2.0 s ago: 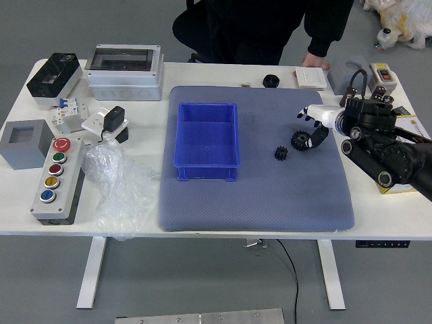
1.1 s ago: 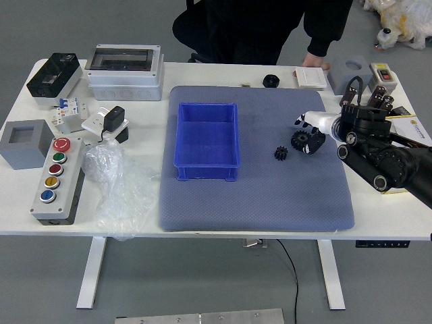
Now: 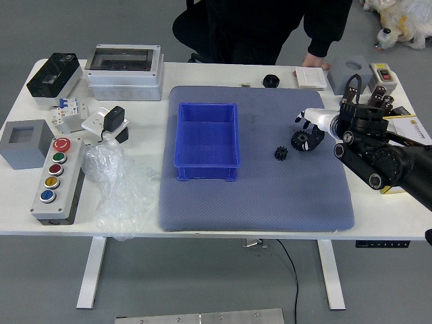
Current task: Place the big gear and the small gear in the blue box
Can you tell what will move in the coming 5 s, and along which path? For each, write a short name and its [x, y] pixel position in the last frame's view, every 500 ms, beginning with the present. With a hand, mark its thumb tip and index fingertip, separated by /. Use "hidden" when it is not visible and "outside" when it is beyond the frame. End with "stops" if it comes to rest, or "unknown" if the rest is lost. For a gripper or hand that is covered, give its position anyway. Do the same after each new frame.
big black gear: [301, 140] [301, 140] [301, 142] [302, 141] [306, 135] [309, 129] [300, 122] [280, 117] [258, 114] [236, 117] [218, 121]
white five-fingered robot hand: [304, 148]/[296, 121] [304, 152]/[295, 127] [304, 153]/[297, 136] [305, 151]/[299, 135] [309, 145]/[303, 127] [313, 138]/[306, 120] [305, 131]/[297, 112] [286, 128]/[275, 106] [264, 125]/[252, 104] [243, 128]/[231, 107] [225, 132]/[213, 111]

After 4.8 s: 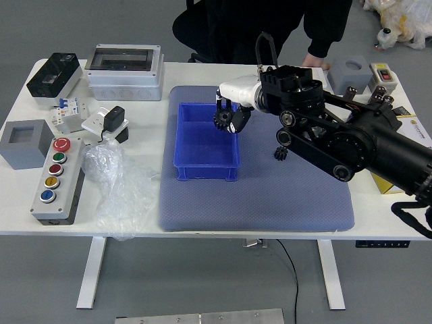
big black gear: [224, 119] [209, 124] [208, 127] [207, 130] [195, 155] [192, 161] stops
white five-fingered robot hand: [231, 131]/[219, 109] [216, 134]/[205, 113] [215, 137]/[204, 116] [213, 140]/[203, 119] [209, 141]/[201, 114] [228, 136]/[222, 107] [254, 137]/[250, 110] [271, 143]/[269, 119] [275, 148]/[274, 127] [274, 151]/[272, 131] [280, 155]/[274, 135]

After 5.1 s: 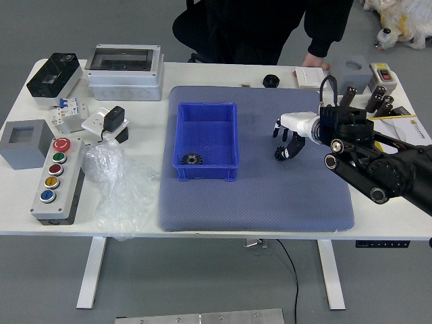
small black gear: [281, 153] [281, 153] [281, 153] [281, 154] [281, 154] [281, 155] [281, 153] [281, 147] [286, 133] [279, 118] [258, 111]
white five-fingered robot hand: [282, 156]/[274, 136] [284, 157]/[275, 138] [285, 159]/[275, 142] [285, 162]/[275, 147] [284, 164]/[275, 149] [283, 161]/[274, 147] [282, 159]/[275, 146] [283, 154]/[275, 140] [288, 140]/[280, 126] [281, 127]/[272, 112] [261, 121]/[250, 104]

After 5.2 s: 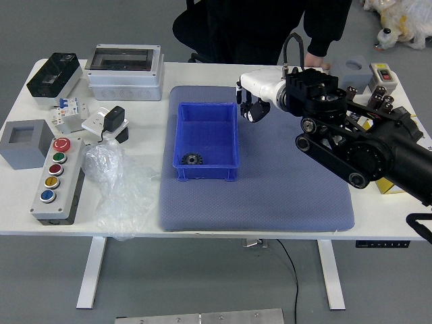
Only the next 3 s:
small black gear: [246, 109] [223, 113] [211, 124] [212, 155] [223, 160] stops
white five-fingered robot hand: [249, 119]/[238, 103] [226, 124]/[215, 107] [212, 127]/[203, 111] [204, 127]/[199, 107] [205, 118]/[206, 92] [247, 90]/[252, 74] [303, 72]/[307, 61]

